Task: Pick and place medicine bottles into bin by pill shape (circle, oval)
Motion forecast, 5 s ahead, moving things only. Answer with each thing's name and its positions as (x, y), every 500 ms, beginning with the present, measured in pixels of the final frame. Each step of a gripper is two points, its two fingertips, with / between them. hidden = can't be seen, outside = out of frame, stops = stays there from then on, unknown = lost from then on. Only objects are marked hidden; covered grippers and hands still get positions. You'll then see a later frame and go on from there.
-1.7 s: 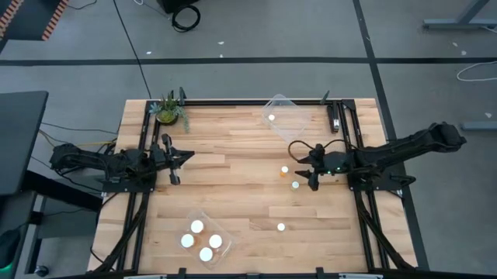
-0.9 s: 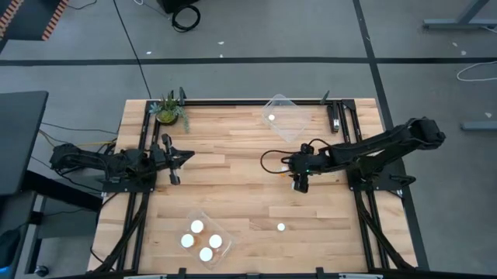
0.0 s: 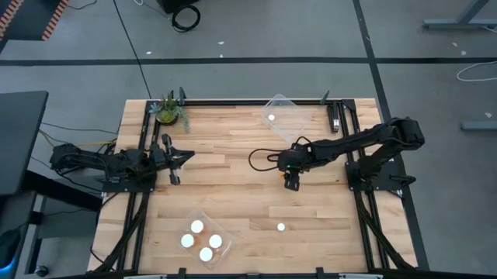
robot's right gripper: (284, 176)/(287, 165) (284, 177)/(286, 167) (284, 177)/(286, 168) (284, 175)/(285, 169) (285, 173)/(286, 167) (278, 165)/(280, 159) (279, 151)/(280, 145) (282, 137)/(284, 131) (286, 125)/(289, 120) (288, 121)/(290, 116) (280, 114)/(282, 109)

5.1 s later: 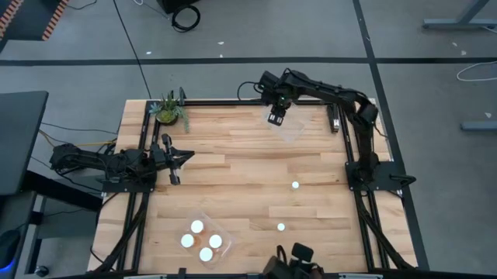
robot's right gripper: (278, 113)/(280, 108) (278, 111)/(281, 106) (277, 114)/(279, 109) (278, 115)/(281, 111) (279, 118)/(281, 114) (279, 119)/(282, 113) (281, 121)/(285, 114) (281, 115)/(286, 107) (269, 130)/(272, 121) (267, 163)/(268, 153) (275, 179)/(276, 169)

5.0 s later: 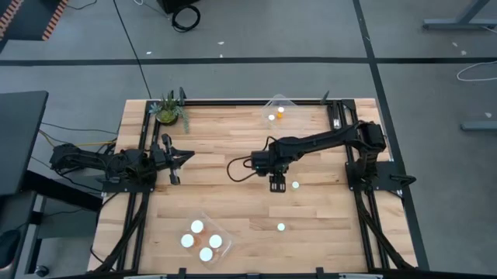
robot's right gripper: (275, 179)/(276, 169) (284, 188)/(284, 178) (286, 189)/(287, 179) (290, 189)/(291, 179) (292, 190)/(295, 181) (293, 188)/(294, 182) (291, 185)/(292, 179) (286, 169)/(288, 163) (283, 148)/(285, 142) (287, 134)/(290, 128) (290, 127)/(292, 121)

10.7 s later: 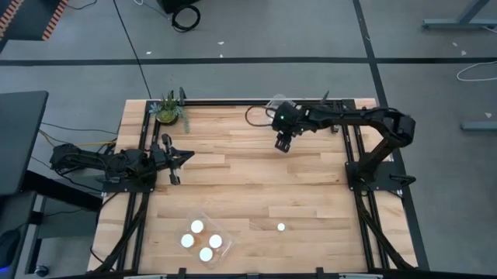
robot's right gripper: (277, 138)/(280, 131) (271, 167)/(272, 159) (273, 197)/(273, 189) (278, 218)/(276, 208) (278, 224)/(275, 215) (277, 228)/(275, 218) (280, 232)/(277, 222) (291, 226)/(289, 216) (291, 232)/(290, 222) (287, 230)/(285, 220) (287, 229)/(286, 218)

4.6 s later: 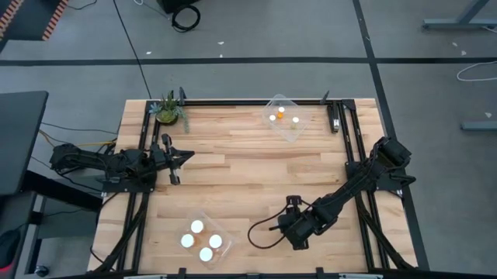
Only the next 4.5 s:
robot's right gripper: (287, 229)/(285, 219) (287, 230)/(286, 218) (286, 234)/(284, 221) (282, 233)/(280, 220) (280, 229)/(279, 220) (280, 212)/(279, 205) (278, 184)/(277, 177) (278, 151)/(279, 144) (284, 130)/(285, 123) (287, 123)/(289, 117)

